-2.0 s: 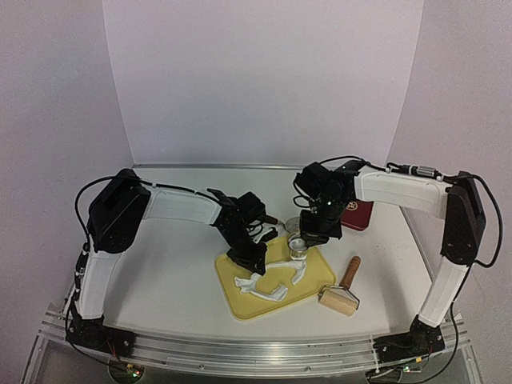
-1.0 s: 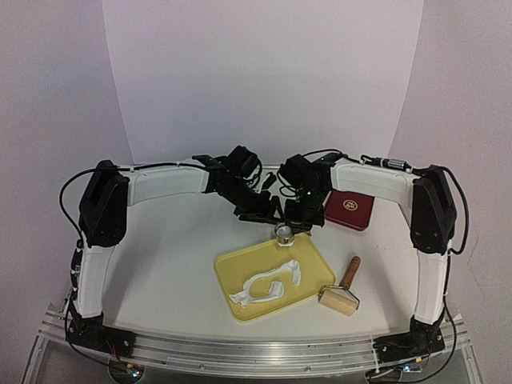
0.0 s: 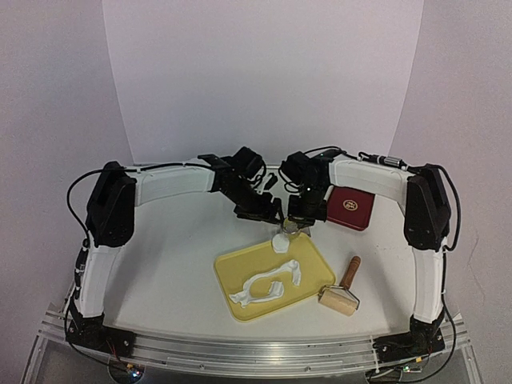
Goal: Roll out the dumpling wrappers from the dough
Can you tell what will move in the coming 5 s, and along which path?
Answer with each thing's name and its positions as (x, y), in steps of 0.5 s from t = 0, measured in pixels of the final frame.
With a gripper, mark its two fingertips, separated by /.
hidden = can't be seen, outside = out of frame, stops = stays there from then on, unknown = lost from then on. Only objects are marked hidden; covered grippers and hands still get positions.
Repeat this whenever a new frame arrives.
metal ring cutter: (291, 226) (341, 233) (372, 252) (372, 255) stops
metal spatula with wooden handle: (281, 222) (281, 222) (281, 222) (281, 222) (281, 222) (282, 221) (276, 218) (259, 221) (247, 228) (242, 238) (243, 239)
left gripper: (278, 224)/(283, 221) (241, 204)/(257, 196) (218, 211)/(236, 198) (235, 220)/(250, 207) (248, 218)/(258, 210) (254, 214)/(260, 209) (248, 211)/(254, 205) (229, 212)/(234, 206) (218, 218)/(223, 211) (214, 226)/(219, 220) (215, 227)/(220, 221)
right gripper: (295, 223)/(300, 226) (346, 230)/(350, 234) (377, 250)/(382, 254) (377, 253)/(383, 259) (375, 253)/(385, 264) (369, 250)/(389, 262) (370, 237)/(392, 250) (367, 232)/(386, 245) (350, 234)/(368, 245) (323, 241)/(340, 248) (313, 244)/(327, 248)

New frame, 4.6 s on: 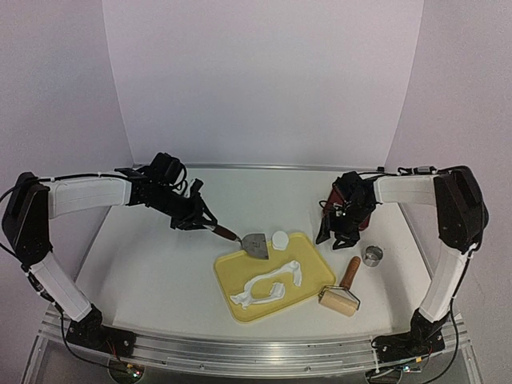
round white dough wrapper: (280, 241) (281, 240) (282, 239) (288, 238) (298, 235) (297, 235) (297, 234) (296, 233) (296, 232) (295, 234) (296, 242)
white dough scrap strip: (266, 285) (266, 284) (265, 283) (263, 282) (257, 279) stops
metal spatula with wooden handle: (240, 240) (243, 238) (247, 236) (252, 232) (260, 227) (259, 229) (261, 229) (263, 229) (265, 229) (265, 232) (265, 238)
left gripper: (213, 229)/(218, 222) (216, 226)/(221, 220) (220, 224)/(225, 218) (225, 224)/(229, 218) (234, 227)/(239, 222) (234, 227)/(239, 221) (237, 225)/(241, 219) (238, 225)/(243, 219) (239, 226)/(244, 221) (238, 228)/(243, 222) (235, 230)/(240, 224)
right gripper: (316, 243)/(333, 249) (313, 245)/(324, 248) (309, 246)/(317, 248) (308, 246)/(315, 248) (305, 246)/(312, 248) (304, 243)/(313, 246) (304, 236)/(317, 240) (302, 231)/(315, 235) (296, 226)/(308, 231) (292, 223)/(303, 229) (291, 222)/(302, 229)

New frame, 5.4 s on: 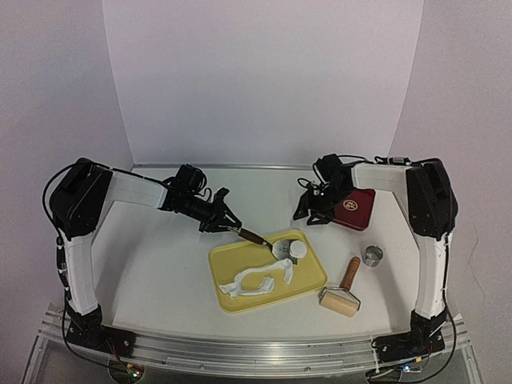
round white dough wrapper: (298, 249) (301, 248) (303, 246) (302, 238) (300, 230) (298, 222) (316, 216) (332, 215) (329, 222) stops
metal spatula with wooden handle: (267, 243) (273, 243) (277, 242) (275, 234) (274, 227) (272, 219) (292, 210) (311, 204) (304, 203) (235, 204) (212, 216)
dark red tray: (349, 205) (349, 205) (349, 205) (348, 207) (347, 210) (346, 212) (342, 217) (339, 221) stops
left gripper: (236, 230)/(242, 224) (241, 230)/(247, 225) (245, 230)/(250, 223) (243, 223)/(249, 217) (241, 217)/(247, 210) (239, 210)/(245, 203) (262, 199)/(267, 192) (286, 191)/(291, 184) (282, 188)/(287, 181) (208, 189)/(214, 182) (178, 209)/(185, 200)
right gripper: (294, 218)/(307, 224) (306, 206)/(321, 212) (314, 207)/(331, 214) (314, 212)/(332, 218) (314, 217)/(332, 223) (314, 222)/(333, 228) (328, 206)/(347, 213) (341, 192)/(362, 200) (345, 190)/(367, 199) (349, 198)/(370, 207) (358, 208)/(380, 216)

